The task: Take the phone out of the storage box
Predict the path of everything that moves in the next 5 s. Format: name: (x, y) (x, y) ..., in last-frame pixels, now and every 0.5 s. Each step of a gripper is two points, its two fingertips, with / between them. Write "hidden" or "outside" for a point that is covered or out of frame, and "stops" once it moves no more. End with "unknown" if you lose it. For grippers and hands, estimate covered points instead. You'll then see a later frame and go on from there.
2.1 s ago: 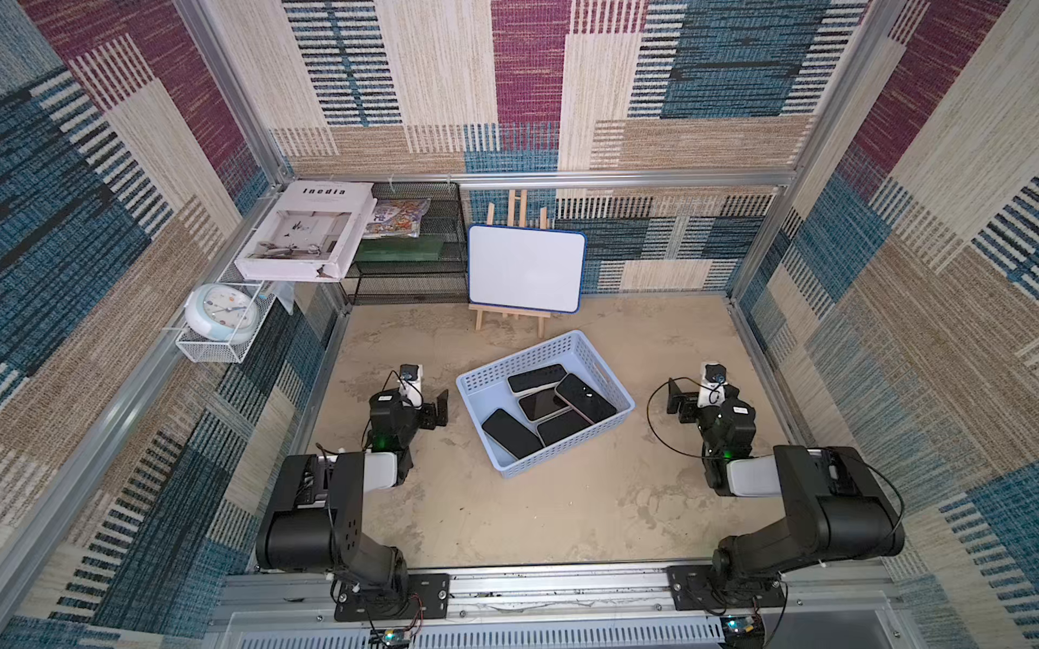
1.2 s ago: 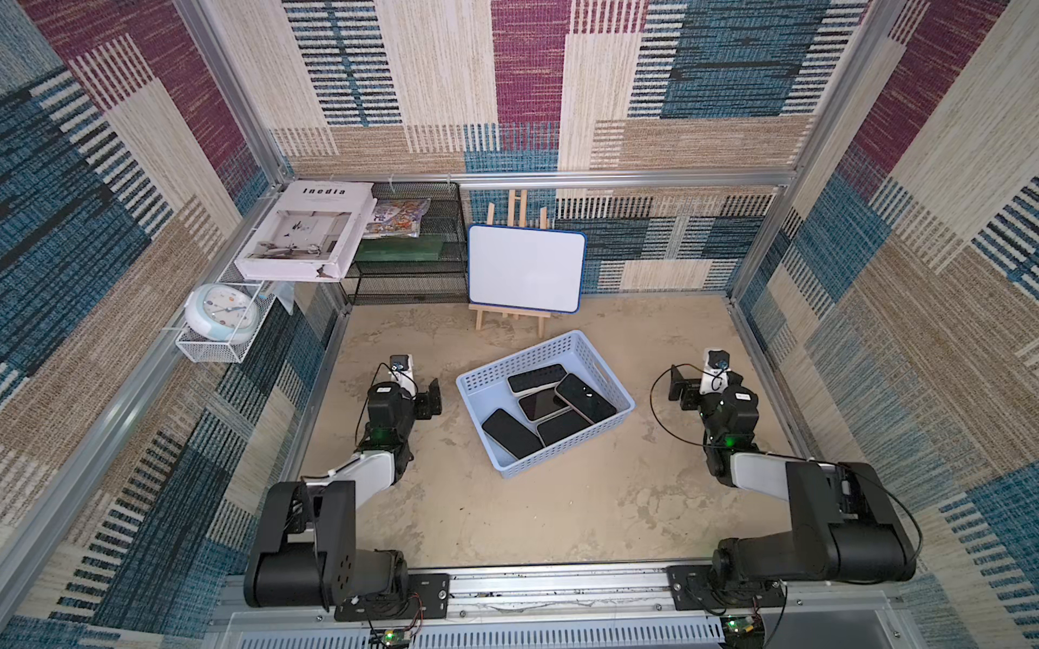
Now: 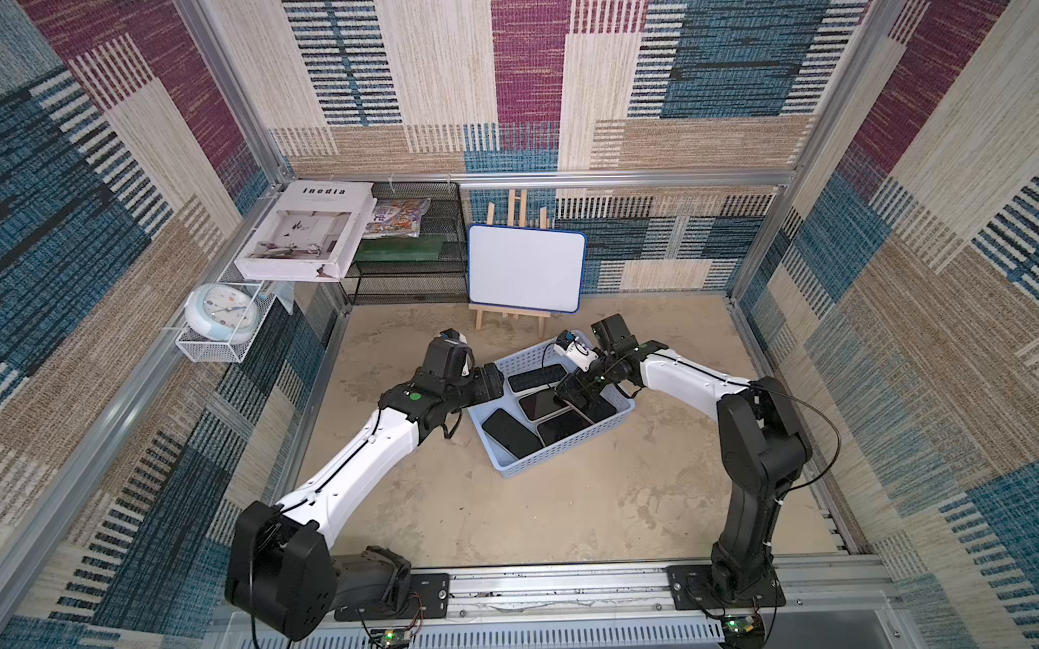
black phone with pink edge: (586, 399) (587, 399) (589, 398) (590, 391) (589, 373) (576, 354) (570, 357) (562, 352) (516, 350) (441, 367) (433, 390)
robot's left gripper: (468, 388)/(502, 378) (469, 388)/(503, 377) (471, 385)/(504, 374) (470, 381)/(503, 369) (490, 377)/(521, 371) (550, 374)/(571, 382) (562, 364)/(580, 368) (568, 363)/(570, 363) (504, 348)/(508, 347) (437, 383)/(441, 380) (434, 399)/(437, 397)
robot's right gripper: (559, 395)/(581, 369) (557, 398)/(579, 372) (559, 398)/(581, 375) (564, 391)/(582, 373) (559, 354)/(582, 337) (552, 325)/(577, 315) (548, 327)/(574, 321) (549, 322)/(578, 317) (584, 316)/(618, 315) (564, 364)/(582, 354) (555, 377)/(571, 365)

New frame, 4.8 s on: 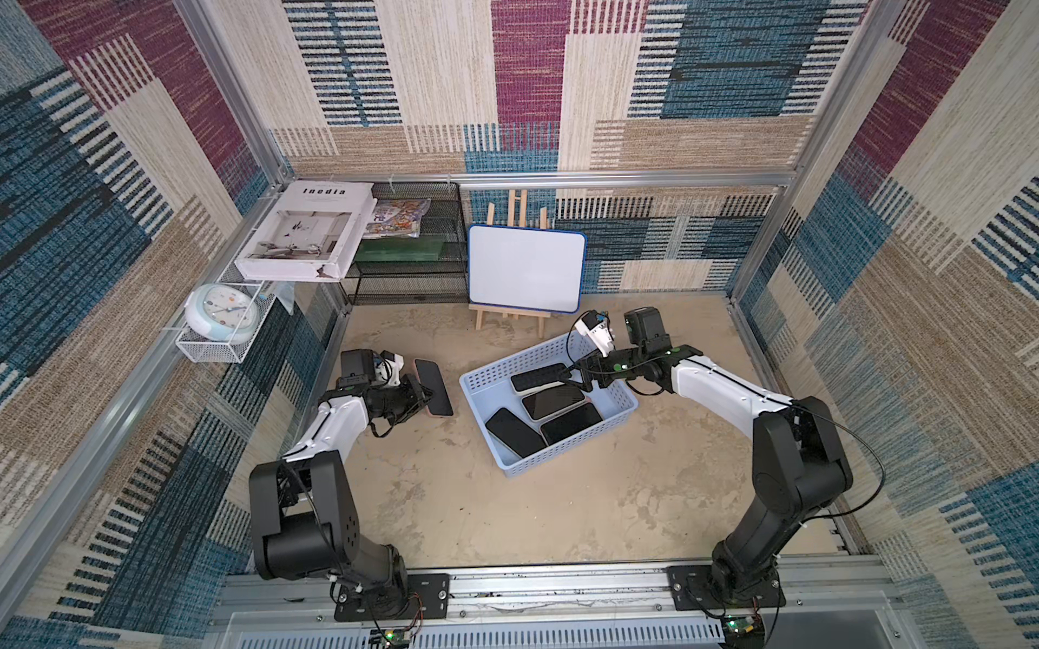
robot's left gripper: (433, 397)/(436, 395) (430, 402)/(433, 400) (417, 404)/(425, 398) (399, 418)/(413, 410) (414, 389)/(437, 380) (458, 382)/(494, 381) (469, 382)/(501, 382) stops
robot's right gripper: (558, 376)/(574, 365) (553, 379)/(571, 366) (550, 378)/(569, 365) (548, 380)/(567, 366) (546, 387)/(571, 366) (552, 395)/(571, 370) (545, 371)/(573, 367) (547, 370)/(575, 373) (550, 372)/(574, 376) (547, 360)/(574, 365) (547, 400)/(571, 380)

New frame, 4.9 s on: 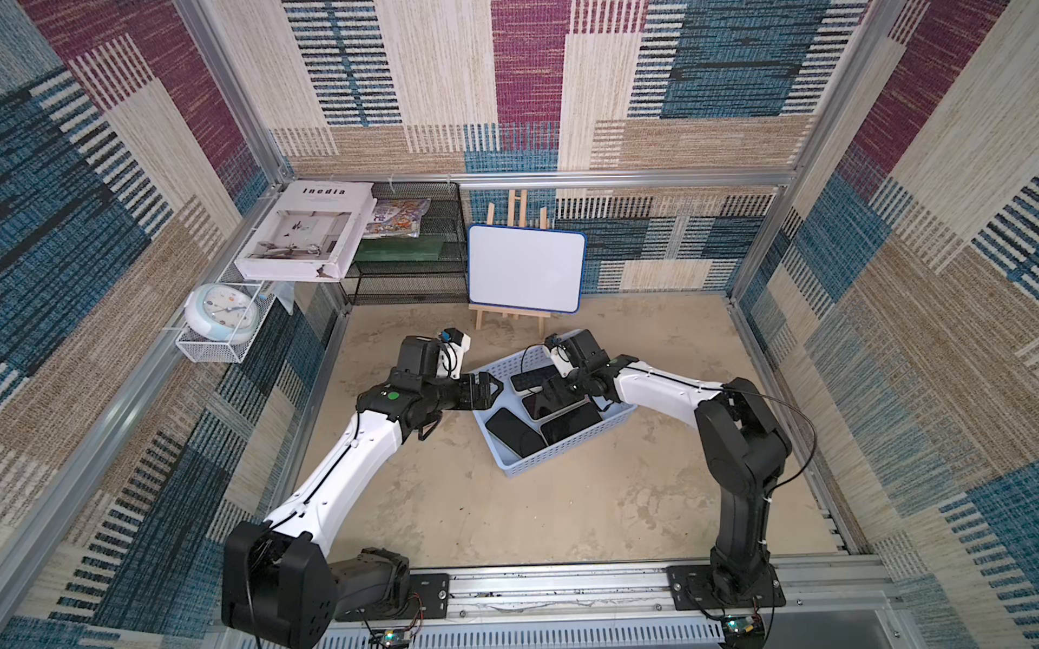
phone with cream back: (541, 376) (541, 376) (541, 376) (541, 376) (544, 376) (554, 376) (564, 375) (573, 371) (581, 365) (573, 366) (551, 374)
black phone with pale edge: (554, 399) (554, 399) (554, 399) (554, 399) (559, 398) (570, 396) stops
robot's left gripper: (469, 387)/(502, 387) (469, 388)/(502, 387) (465, 388)/(499, 387) (463, 388)/(498, 387) (463, 388)/(497, 387) (462, 388)/(497, 387) (462, 388)/(497, 387) (462, 387)/(497, 386) (465, 382)/(497, 379) (482, 373)/(508, 374) (507, 364)/(524, 373)
robot's right gripper: (545, 393)/(572, 377) (528, 405)/(542, 376) (511, 396)/(525, 367) (515, 392)/(529, 364) (523, 388)/(537, 362) (539, 371)/(552, 351) (555, 367)/(566, 353) (570, 346)/(573, 342) (568, 345)/(572, 341) (557, 334)/(561, 329) (548, 354)/(550, 350)

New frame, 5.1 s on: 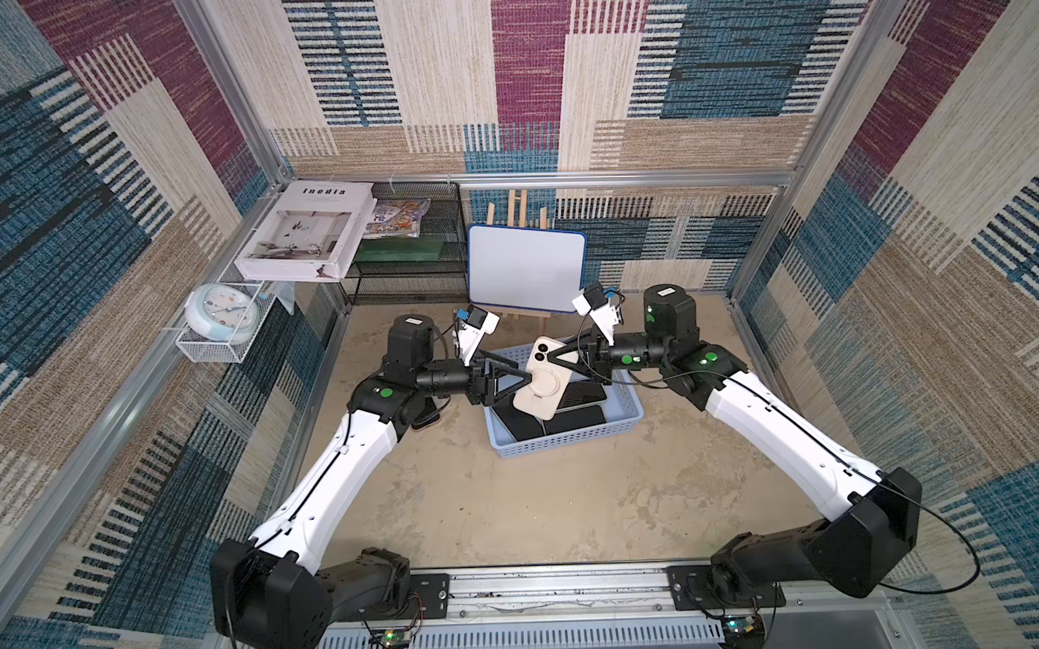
phone with cream back: (545, 376) (539, 380) (526, 375) hidden hidden hidden hidden (386, 409) (386, 409) hidden hidden
robot's left gripper: (517, 367)/(530, 379) (543, 388)/(547, 395) (532, 378)/(535, 380) (405, 392)/(411, 390) (359, 410)/(365, 410) (367, 409)/(372, 409) (365, 409)/(384, 409) (370, 388)/(396, 384) (414, 379)/(438, 374) (496, 376)/(514, 376) (503, 376)/(520, 377)
robot's right gripper: (548, 356)/(549, 352) (542, 358)/(542, 355) (550, 338)/(559, 327) (575, 355)/(600, 351) (577, 363)/(602, 357) (576, 364)/(601, 358) (574, 364)/(598, 358) (574, 363)/(598, 357) (565, 370)/(587, 356) (548, 367)/(566, 349) (560, 392)/(581, 373)

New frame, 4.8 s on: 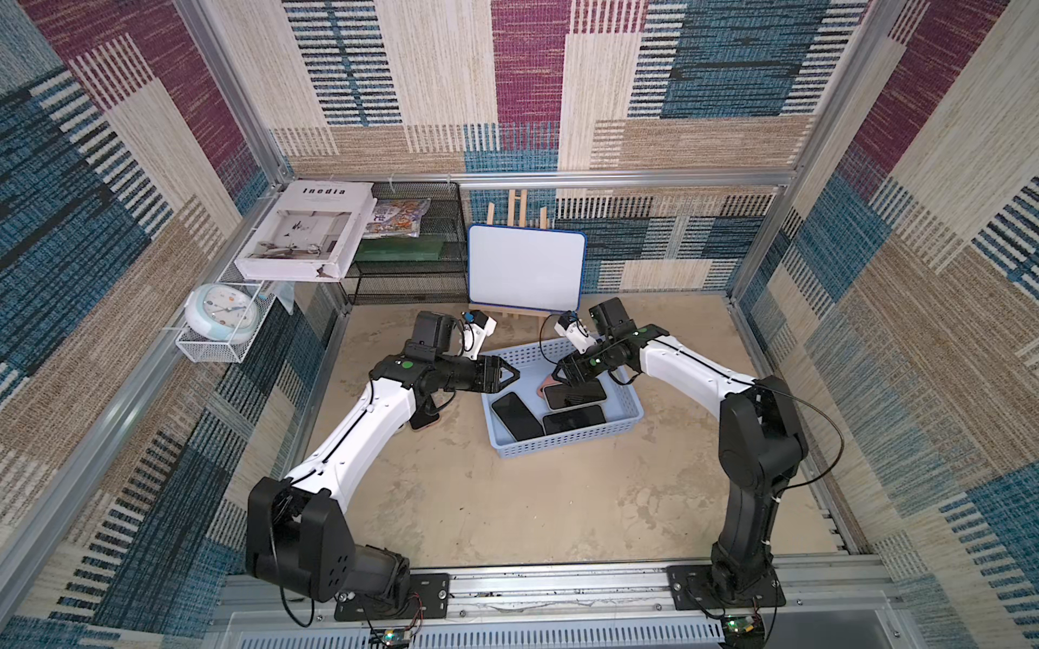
robot's right gripper: (554, 376)/(575, 363) (568, 405)/(576, 375) (569, 416)/(567, 392) (572, 419)/(572, 402) (571, 423)/(571, 409) (572, 405)/(578, 383) (575, 398)/(581, 364) (580, 411)/(577, 376) (576, 420)/(577, 388) (571, 411)/(578, 380) (572, 408)/(577, 373)

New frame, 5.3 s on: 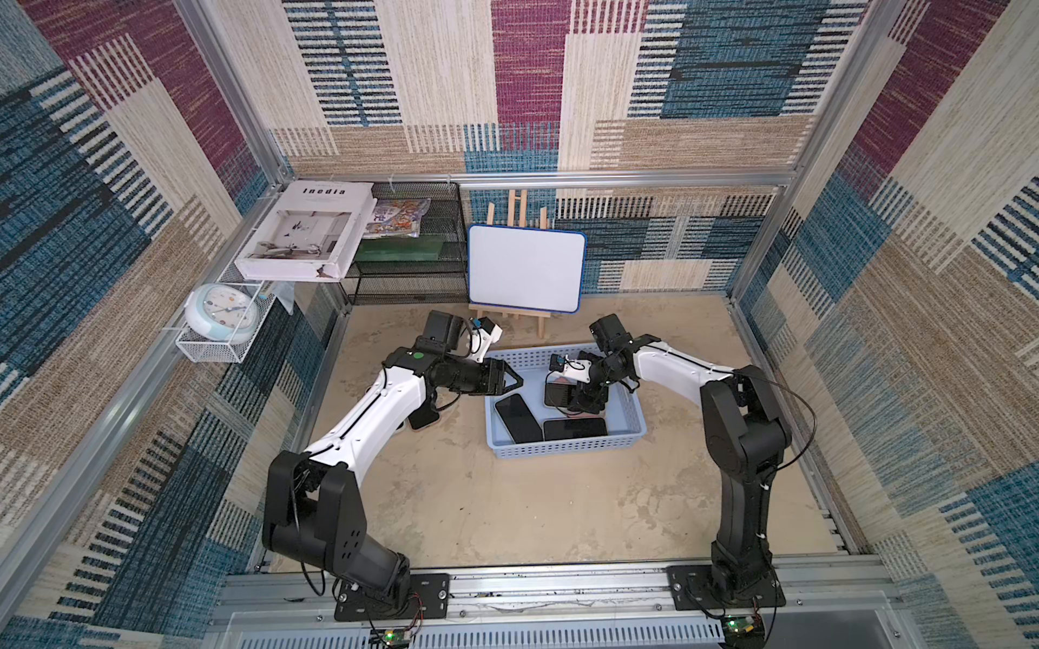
black phone with pale edge: (575, 396) (574, 396) (573, 394) (573, 388) (573, 382) (570, 376) (570, 383) (573, 386) (575, 382) (582, 366) (614, 333)
robot's right gripper: (570, 410)/(573, 374) (569, 416)/(572, 382) (567, 410)/(570, 384) (569, 395)/(572, 372) (571, 393)/(577, 360) (571, 391)/(571, 360) (571, 404)/(569, 374) (567, 405)/(568, 374) (568, 401)/(571, 377) (567, 377)/(575, 351) (603, 338)/(626, 321)

